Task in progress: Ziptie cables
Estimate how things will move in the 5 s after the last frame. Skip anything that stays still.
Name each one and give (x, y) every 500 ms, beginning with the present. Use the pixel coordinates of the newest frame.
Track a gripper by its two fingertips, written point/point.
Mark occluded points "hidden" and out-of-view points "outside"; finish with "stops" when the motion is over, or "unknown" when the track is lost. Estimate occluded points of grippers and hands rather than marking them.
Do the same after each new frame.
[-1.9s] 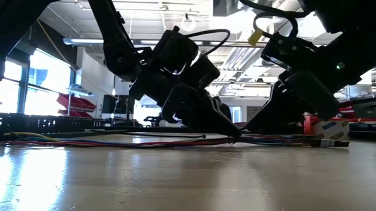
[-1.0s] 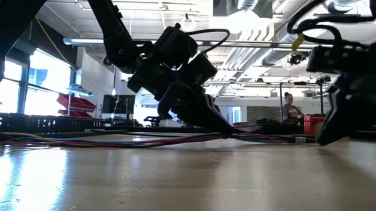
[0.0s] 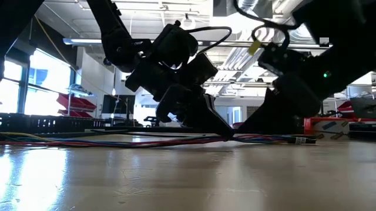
multicolored cable bundle: (162, 142) (162, 142) (162, 143) (161, 143) (156, 143) (151, 143) (147, 143) (146, 143) (146, 143) (146, 143) (151, 143)
black zip tie: (242, 132) (242, 133) (241, 137) (242, 137) (248, 137) (254, 137) (259, 137) (264, 136) (264, 136) (264, 137) (277, 138)
robot's left gripper: (232, 133)/(232, 133) (232, 133)/(232, 133) (235, 130)/(233, 132) (237, 128)/(235, 129) (235, 131)/(234, 133) (232, 136)/(232, 136) (226, 142)/(226, 142) stops
robot's right gripper: (239, 130)/(241, 129) (233, 133)/(234, 133) (238, 138)/(238, 138) (236, 135)/(236, 135) (236, 134)/(236, 134) (236, 135)/(236, 135) (260, 146)/(260, 146) (308, 135)/(308, 135) (257, 95)/(258, 94) (233, 145)/(235, 141) (235, 141)/(235, 141)

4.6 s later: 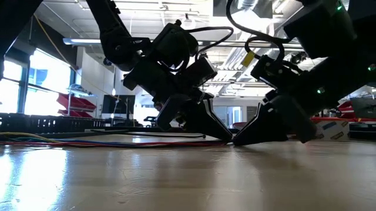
multicolored cable bundle: (146, 143) (153, 143) (160, 144) (161, 144) stops
black zip tie: (264, 138) (281, 139) (297, 139) (294, 139) (291, 138) stops
black zip tie: (150, 135) (150, 135) (150, 135) (150, 135) (150, 135) (150, 135) (150, 135) (150, 136) (150, 136) (136, 137) (122, 139)
robot's left gripper: (227, 142)/(226, 142) (226, 143)/(226, 143) (220, 149)/(220, 149) (210, 116)/(210, 116) (176, 108)/(176, 109) (173, 113)/(174, 114) (174, 122)/(174, 123) (175, 122)/(174, 123) (178, 127)/(178, 128) (181, 133)/(179, 135) (188, 124)/(184, 130)
robot's right gripper: (233, 143)/(234, 141) (239, 145)/(239, 145) (269, 149)/(269, 149) (270, 144)/(270, 143) (234, 86)/(236, 89) (203, 122)/(206, 122) (205, 142)/(207, 143) (211, 132)/(206, 127) (207, 135)/(204, 134) (207, 141)/(207, 141) (206, 139)/(206, 139)

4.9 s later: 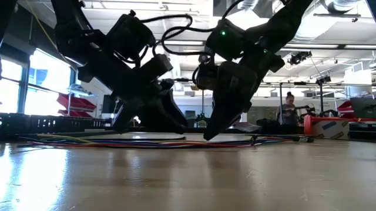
black zip tie: (122, 139) (120, 139) (119, 139) (118, 136) (119, 130) (120, 124) (121, 121) (124, 121) (138, 121) (147, 102) (149, 69)
robot's left gripper: (188, 125)/(184, 131) (171, 121)/(169, 123) (164, 149)/(163, 150) (177, 126)/(177, 126) (185, 99)/(185, 99) (185, 98)/(185, 98) (186, 99)/(186, 99) (186, 99)/(186, 99) (186, 93)/(184, 90) (128, 76)/(125, 75) (98, 109)/(86, 111)
robot's right gripper: (205, 139)/(205, 139) (206, 141)/(206, 141) (210, 143)/(210, 143) (255, 113)/(255, 113) (234, 91)/(229, 85) (205, 107)/(196, 93) (194, 102)/(185, 87) (190, 97)/(189, 96) (205, 105)/(205, 104) (241, 16)/(241, 16) outside

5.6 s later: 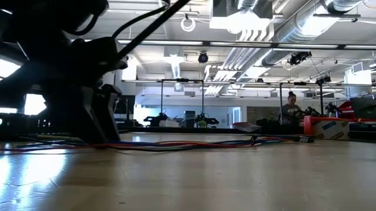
multicolored cable bundle: (161, 145) (163, 145) (163, 145) (167, 144) (167, 144) (167, 144) (171, 139) (168, 129) (168, 125) (169, 143) (169, 142)
black zip tie: (150, 30) (167, 36) (206, 46) (247, 74) (247, 74) (244, 74) (263, 81) (253, 79) (226, 101) (172, 143) (162, 138)
robot's left gripper: (105, 157)/(93, 163) (111, 118)/(102, 118) (135, 146)/(123, 151) (130, 152)/(122, 161) (144, 140)/(137, 149) (144, 151)/(138, 158) (143, 156)/(143, 156) (150, 124)/(150, 124) (151, 119)/(151, 119) (151, 118)/(147, 116) (145, 94)/(134, 96)
robot's right gripper: outside outside outside outside outside outside outside outside (283, 16)/(283, 16) (204, 105)/(204, 105) (180, 106)/(180, 106)

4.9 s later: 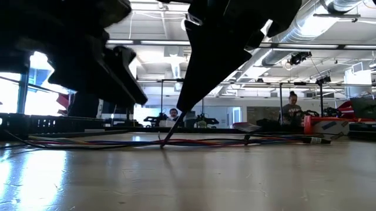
black zip tie: (165, 139) (149, 134) (146, 132) (135, 132) (137, 132) (141, 134) (144, 136) (145, 136) (156, 130) (158, 124) (158, 121)
robot's left gripper: (144, 103)/(134, 105) (158, 107)/(149, 115) (158, 113)/(157, 113) (135, 104)/(135, 104) (135, 108)/(135, 108) (143, 118)/(143, 118) (148, 125)/(148, 125) (149, 125)/(149, 125) (151, 122)/(151, 122) (157, 112)/(157, 112) (146, 99)/(146, 99)
robot's right gripper: (182, 108)/(182, 108) (157, 94)/(157, 94) (154, 92)/(155, 92) (167, 40)/(172, 43) (161, 127)/(169, 129) (155, 128)/(160, 135) (149, 133)/(152, 140) (145, 136)/(146, 138) (161, 128)/(161, 128) (163, 119)/(163, 119) (159, 117)/(159, 117)

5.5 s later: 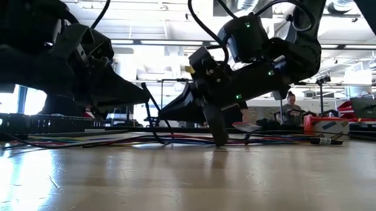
black zip tie: (157, 118) (156, 115) (158, 114) (159, 115) (160, 117) (162, 118) (168, 118) (175, 118) (176, 118) (167, 118) (159, 118)
robot's left gripper: (149, 100)/(149, 100) (147, 101)/(147, 101) (151, 103)/(151, 103) (152, 106)/(152, 106) (158, 109)/(158, 109) (160, 110)/(160, 110) (155, 111)/(155, 111) (184, 111)/(184, 111) (182, 116)/(182, 116) (174, 115)/(174, 115) (147, 125)/(140, 124)
robot's right gripper: (159, 116)/(159, 116) (158, 104)/(158, 104) (158, 100)/(158, 100) (154, 96)/(154, 96) (150, 97)/(150, 97) (155, 106)/(155, 102) (195, 121)/(192, 104) (218, 84)/(221, 95) (162, 101)/(183, 103) (174, 110)/(184, 110) (180, 111)/(180, 111)

